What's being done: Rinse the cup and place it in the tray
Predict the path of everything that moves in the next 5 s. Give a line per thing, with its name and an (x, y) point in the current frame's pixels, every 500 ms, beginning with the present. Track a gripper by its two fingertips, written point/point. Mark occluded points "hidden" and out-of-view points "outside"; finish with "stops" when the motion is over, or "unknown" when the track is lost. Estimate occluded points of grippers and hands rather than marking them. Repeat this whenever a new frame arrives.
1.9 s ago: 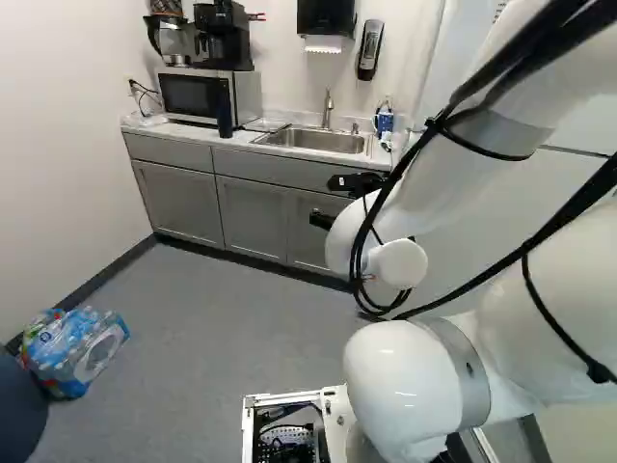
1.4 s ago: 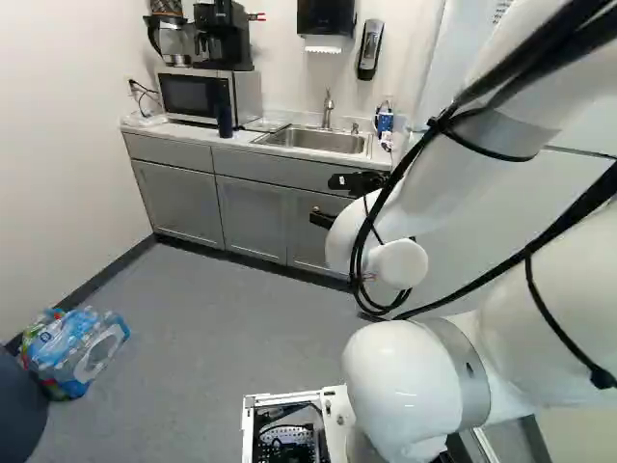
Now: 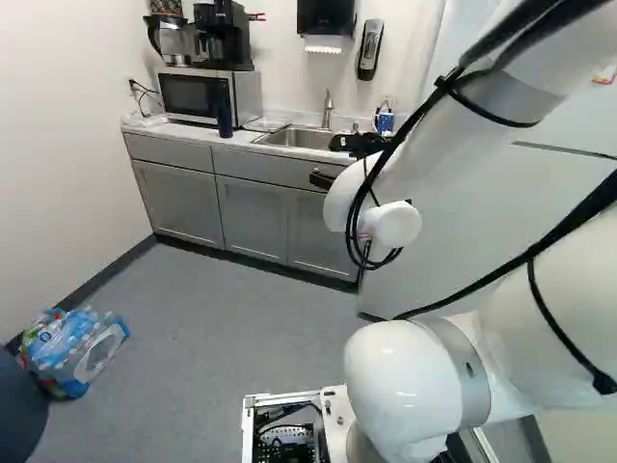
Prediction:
robot gripper: (317, 172)/(368, 179) (317, 159)/(368, 167) (317, 147)/(369, 154) (317, 137)/(369, 145) (318, 130)/(370, 137) (318, 122)/(370, 129) (318, 115)/(371, 122) (319, 109)/(372, 115) (320, 103)/(373, 109) (320, 96)/(374, 102) (322, 87)/(376, 93)

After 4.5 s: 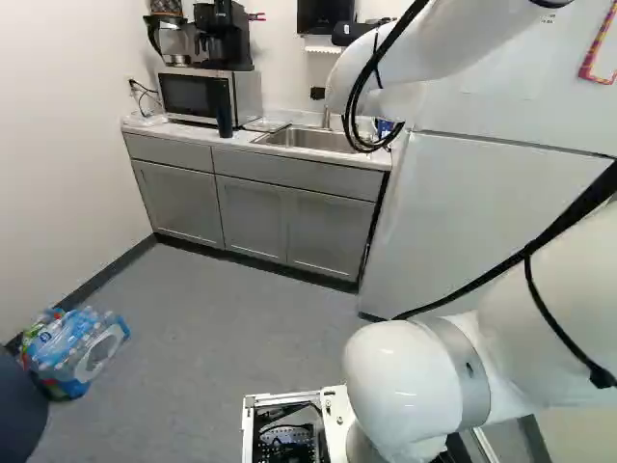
dark blue cup: (225, 122) (225, 122) (225, 122) (225, 122) (224, 122) (224, 124) (227, 126) (233, 129) (234, 133) (232, 137) (230, 141)

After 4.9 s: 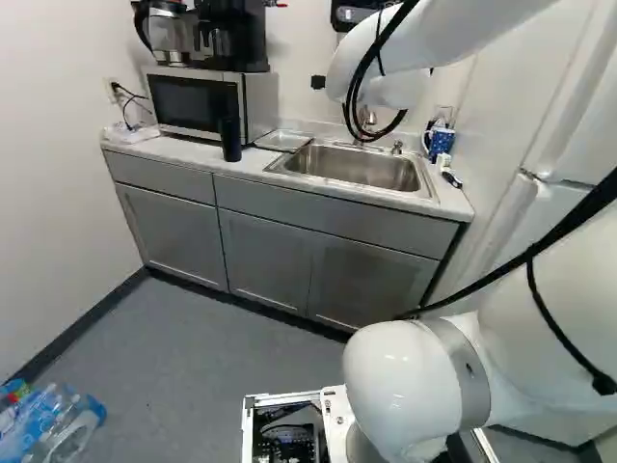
dark blue cup: (230, 140) (228, 144) (226, 150) (210, 157) (195, 163) stops
robot gripper: (322, 87)/(376, 93) (322, 87)/(376, 93) (322, 87)/(376, 93) (322, 87)/(376, 93) (322, 87)/(376, 93) (323, 89)/(375, 94) (324, 92)/(374, 97) (326, 99)/(374, 103) stops

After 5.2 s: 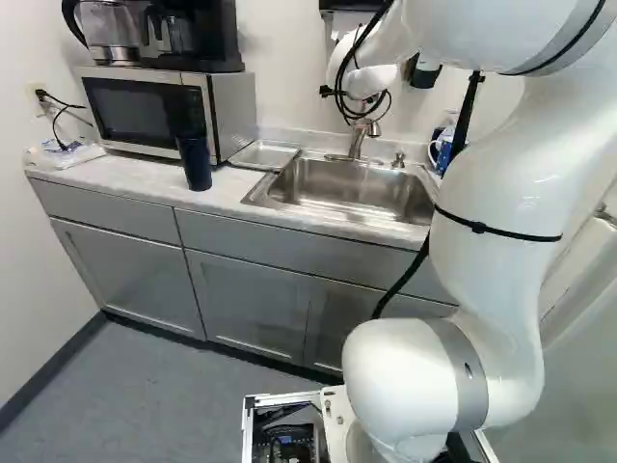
robot gripper: (325, 96)/(370, 100) (325, 94)/(370, 97) (332, 99)/(379, 104) (339, 105)/(387, 110) (345, 112)/(395, 118) (345, 130)/(396, 136) (344, 150)/(394, 157) (341, 166)/(389, 173) (338, 167)/(385, 173) (327, 167)/(373, 172) (310, 167)/(357, 171)

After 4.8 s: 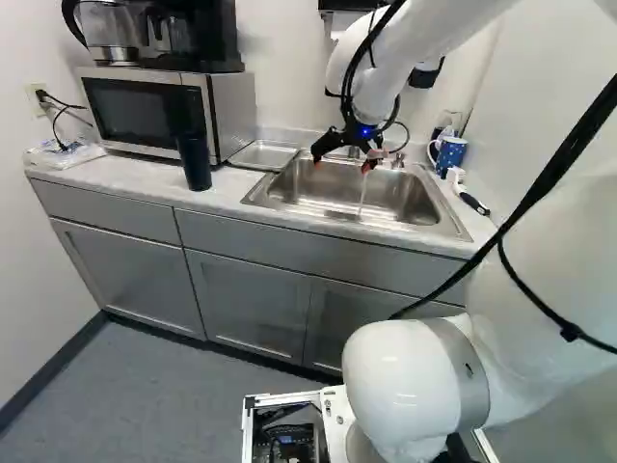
robot gripper: (317, 167)/(363, 172) (300, 168)/(347, 170) (282, 169)/(331, 168) (266, 169)/(313, 166) (249, 170)/(296, 165) (230, 173)/(277, 166) (209, 174)/(258, 164) (190, 169)/(241, 159) (181, 171)/(231, 162) (174, 172)/(224, 163) (170, 169)/(221, 162)

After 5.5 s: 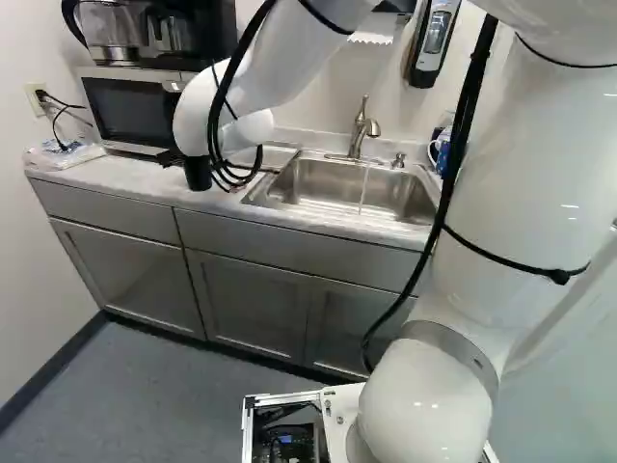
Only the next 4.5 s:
dark blue cup: (195, 163) (195, 163) (195, 163) (195, 163) (195, 162) (196, 161) (199, 157) (214, 144) (231, 134) (249, 134)
robot gripper: (166, 167)/(218, 161) (167, 166)/(219, 160) (168, 164)/(220, 160) (169, 163)/(221, 159) (174, 162)/(218, 159) (178, 160)/(215, 158) (184, 156)/(215, 155) (199, 143)/(231, 142) (216, 132)/(247, 133) (234, 131)/(265, 133)

